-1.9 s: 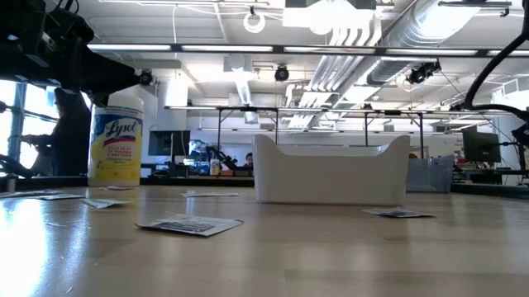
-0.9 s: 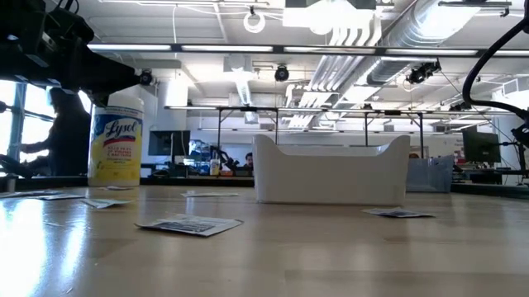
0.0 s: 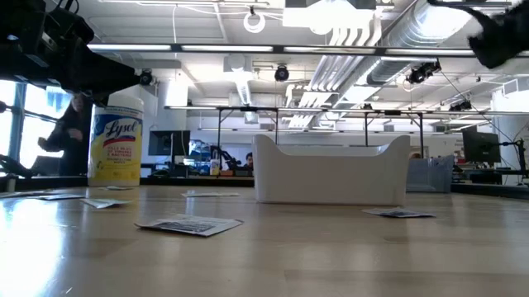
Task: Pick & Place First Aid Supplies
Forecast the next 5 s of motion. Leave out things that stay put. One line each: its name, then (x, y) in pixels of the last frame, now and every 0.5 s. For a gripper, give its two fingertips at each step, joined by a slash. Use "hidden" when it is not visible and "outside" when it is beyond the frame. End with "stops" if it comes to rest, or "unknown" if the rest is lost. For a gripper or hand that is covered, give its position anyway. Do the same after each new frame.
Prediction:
white first aid packet: (398, 213) (398, 213) (398, 213) (398, 213) (398, 213) (398, 213) (398, 213) (398, 213) (398, 213) (398, 213) (383, 187)
robot's right gripper: outside (391, 97)/(391, 97) (353, 157)/(353, 157) (353, 168)/(358, 167) (341, 116)/(348, 118) (392, 147)/(390, 146) (418, 221)/(411, 213) (383, 195)/(382, 190) (394, 222)/(393, 217) (407, 242)/(405, 239) (393, 204)/(393, 204)

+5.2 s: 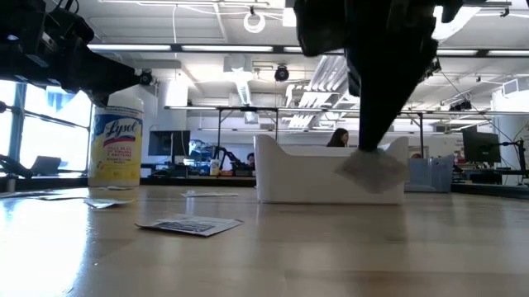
white first aid packet: (373, 170) (316, 120) hidden hidden hidden hidden hidden hidden hidden hidden hidden
robot's right gripper: (364, 147)/(364, 147) (311, 109)/(311, 109) (348, 176)/(349, 176) (339, 147)/(342, 145) (506, 81)/(498, 86) outside outside outside outside outside outside

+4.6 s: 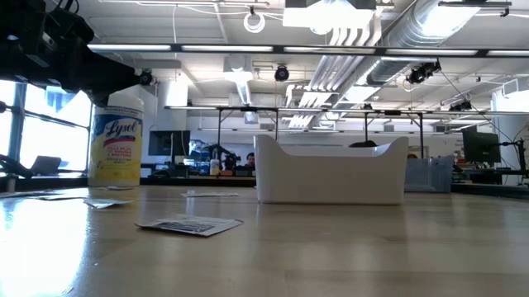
white first aid packet: hidden hidden hidden hidden hidden hidden hidden hidden (478, 133) (407, 137) (336, 141)
robot's right gripper: outside outside outside outside outside outside outside outside (526, 166)/(526, 165) (344, 105)/(344, 105) (333, 148)/(333, 148)

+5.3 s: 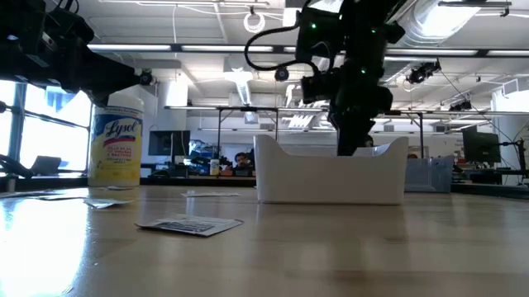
robot's right gripper: (341, 166)/(341, 166) (349, 175)/(348, 173) (357, 129)/(353, 129) outside outside outside outside outside outside outside outside

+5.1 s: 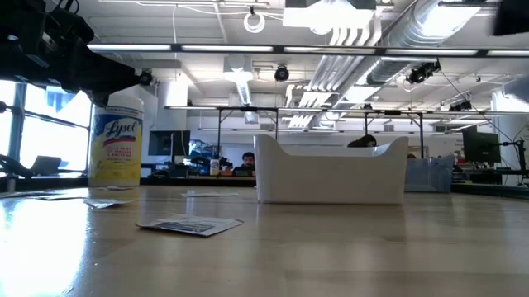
white first aid packet: (525, 91) (365, 119) (327, 151) hidden hidden hidden hidden hidden hidden hidden hidden
robot's right gripper: outside (328, 107)/(328, 107) (342, 158)/(342, 158) (344, 174)/(344, 174) (352, 177)/(353, 176) (343, 145)/(343, 143) (212, 52)/(219, 70) (190, 215)/(203, 210) (201, 234)/(208, 229) (206, 235)/(208, 234) (198, 183)/(203, 182)

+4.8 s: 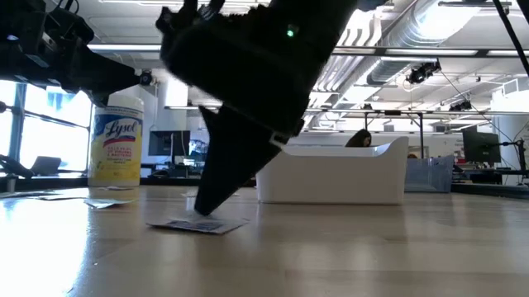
white first aid packet: (198, 224) (201, 222) (193, 214) (212, 184) (290, 134) (337, 117) hidden hidden hidden hidden hidden
robot's right gripper: (202, 205)/(203, 204) (232, 215)/(236, 209) (234, 236)/(240, 230) (236, 229)/(236, 228) (289, 118)/(289, 118) (344, 132)/(344, 132) (353, 162)/(353, 162) (364, 159)/(361, 156) (352, 65)/(351, 65) outside outside

